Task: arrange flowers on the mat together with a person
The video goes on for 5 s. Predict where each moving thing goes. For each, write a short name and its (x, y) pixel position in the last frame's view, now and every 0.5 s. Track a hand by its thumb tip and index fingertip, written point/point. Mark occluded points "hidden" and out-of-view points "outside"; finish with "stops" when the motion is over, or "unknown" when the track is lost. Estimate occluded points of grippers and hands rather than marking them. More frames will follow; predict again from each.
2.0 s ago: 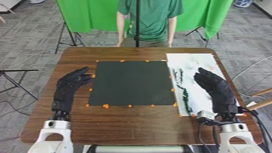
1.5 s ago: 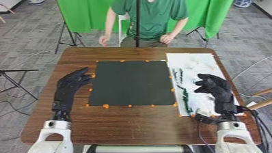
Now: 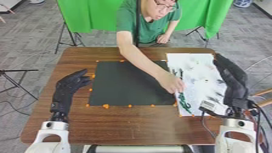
bright green leafy sprig: (184, 102) (106, 91) (107, 92) (104, 93) (105, 93) (107, 93) (110, 92) stops
left robot hand: (91, 78)/(87, 69) (91, 78)/(88, 69) (91, 77)/(88, 68) (82, 78)/(80, 69) (76, 80)/(73, 71) (72, 83)/(67, 75) (73, 84)/(69, 75) (74, 85)/(70, 76) (76, 85)/(71, 76) stops
right robot hand: (214, 62)/(215, 54) (244, 71)/(224, 55) (244, 72)/(226, 56) (247, 77)/(228, 61) (248, 80)/(228, 64) (248, 82)/(227, 66) (245, 82)/(225, 66) (242, 83)/(225, 68) (231, 85)/(229, 77) (221, 88)/(234, 85) (226, 95)/(239, 91)
human hand on the left: (178, 91)/(182, 92) (109, 84)/(112, 86) (108, 83)/(111, 84) (110, 85)/(107, 89) (111, 82)/(110, 89) (110, 78)/(115, 86) (110, 72)/(114, 76) (109, 55)/(112, 57) (119, 46)/(120, 49) (130, 37)/(129, 41) (130, 37)/(129, 41)

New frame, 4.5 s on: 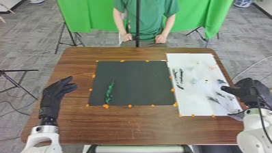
branched stem with buds: (221, 102) (221, 102) (221, 102) (223, 104) (218, 95) (190, 82) (162, 79) (145, 82) (134, 87) (130, 91) (128, 95)
right robot hand: (221, 88)/(234, 85) (226, 95)/(239, 91) (223, 102)/(235, 99) (223, 105)/(230, 102) (219, 94)/(226, 92) (195, 81)/(204, 80) (167, 78)/(175, 78) (145, 82)/(152, 83) (134, 87)/(141, 89) (131, 89)/(138, 92) (131, 91)/(136, 94)

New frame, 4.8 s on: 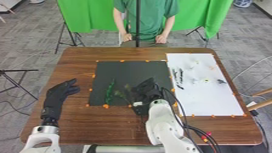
dark forked sprig: (178, 78) (178, 78) (178, 78) (178, 78) (178, 78) (178, 78) (178, 78) (178, 78) (181, 77) (168, 66) (153, 85)
bluish white flower: (193, 81) (193, 81) (193, 81) (193, 81) (193, 81) (193, 81) (193, 81) (193, 81) (193, 80) (185, 79) (183, 79)
left robot hand: (79, 88)/(76, 79) (80, 88)/(77, 79) (80, 88)/(77, 79) (80, 88)/(77, 79) (80, 88)/(77, 79) (82, 88)/(79, 79) (84, 88)/(80, 79) (85, 89)/(82, 80) stops
right robot hand: (131, 90)/(137, 92) (130, 93)/(136, 97) (129, 97)/(135, 102) (129, 100)/(134, 106) (128, 98)/(133, 105) (192, 84)/(180, 78) (247, 77)/(222, 59) (248, 84)/(222, 65) (252, 85)/(221, 66) (251, 84)/(219, 66) (247, 83)/(217, 66)
human hand on the left: (130, 37)/(129, 41) (130, 37)/(129, 41) (130, 37)/(128, 41) (130, 37)/(128, 41) (130, 37)/(128, 41) (120, 36)/(118, 40) (115, 37)/(113, 41) (162, 67)/(164, 67) (177, 78)/(180, 78) (163, 68)/(166, 68) (150, 86)/(152, 86)

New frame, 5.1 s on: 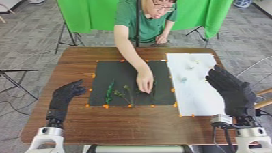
left robot hand: (85, 89)/(82, 80) (85, 89)/(82, 81) (85, 89)/(82, 81) (85, 89)/(82, 81) (85, 89)/(82, 81) (85, 90)/(82, 81) (85, 90)/(82, 81) (85, 90)/(82, 82) (68, 88)/(63, 81) (67, 88)/(61, 80) (71, 87)/(64, 79)
right robot hand: (246, 83)/(216, 65) (229, 82)/(213, 67) (212, 80)/(209, 69) (199, 76)/(205, 64) (187, 75)/(195, 65) (178, 80)/(185, 71) (180, 85)/(183, 77) (184, 85)/(186, 79) (173, 62)/(174, 56) (123, 66)/(120, 59) (88, 77)/(83, 69)
human hand on the left: (147, 91)/(150, 91) (138, 63)/(138, 65) (128, 35)/(126, 40) (130, 34)/(129, 38) (132, 36)/(131, 40) stops

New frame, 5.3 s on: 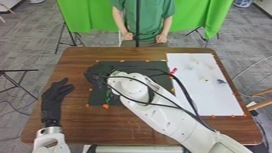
white flower with yellow centre: (206, 80) (206, 80) (206, 80) (206, 80) hidden (206, 80) (206, 80) (206, 80) (176, 70) (139, 57) (113, 76)
left robot hand: (74, 86)/(67, 79) (74, 82)/(66, 74) (73, 82)/(66, 74) (72, 82)/(66, 75) (71, 85)/(66, 77) (75, 85)/(71, 78) (77, 86)/(72, 79) (77, 86)/(73, 79) (77, 86)/(73, 79) (77, 86)/(73, 79) (79, 85)/(75, 77)
right robot hand: (89, 82)/(85, 75) (93, 86)/(89, 78) (94, 71)/(93, 62) (94, 52)/(96, 41) (178, 37)/(164, 18) (244, 79)/(222, 62) (238, 93)/(216, 77) (238, 92)/(217, 76) stops
human hand on the left: (132, 36)/(131, 40) (132, 36)/(131, 40) (132, 36)/(131, 40) (132, 36)/(131, 40) (132, 36)/(131, 39) (132, 36)/(131, 39) (107, 37)/(104, 42) (178, 71)/(182, 67) (168, 69)/(173, 65) (135, 57)/(138, 55) (110, 76)/(113, 76)
human hand on the right: (156, 39)/(158, 42) (156, 39)/(158, 42) (156, 39)/(158, 42) (156, 39)/(158, 42) (156, 38)/(157, 42) (156, 38)/(157, 42) (156, 37)/(158, 41) (155, 36)/(156, 39) stops

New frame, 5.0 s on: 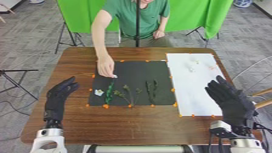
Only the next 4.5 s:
dark blue flower: hidden hidden hidden (221, 81) (221, 81) (221, 80) (221, 79) (188, 79) (156, 78) (123, 77)
right robot hand: (240, 91)/(218, 76) (239, 91)/(218, 76) (230, 86)/(222, 74) (220, 80)/(227, 72) (217, 79)/(227, 72) (219, 80)/(225, 74) (220, 81)/(223, 76) (188, 80)/(189, 75) (156, 78)/(155, 73) (123, 76)/(120, 71)
human hand on the left: (110, 76)/(113, 76) (108, 32)/(103, 36) (118, 34)/(115, 38) (128, 37)/(127, 40) (133, 37)/(131, 41) stops

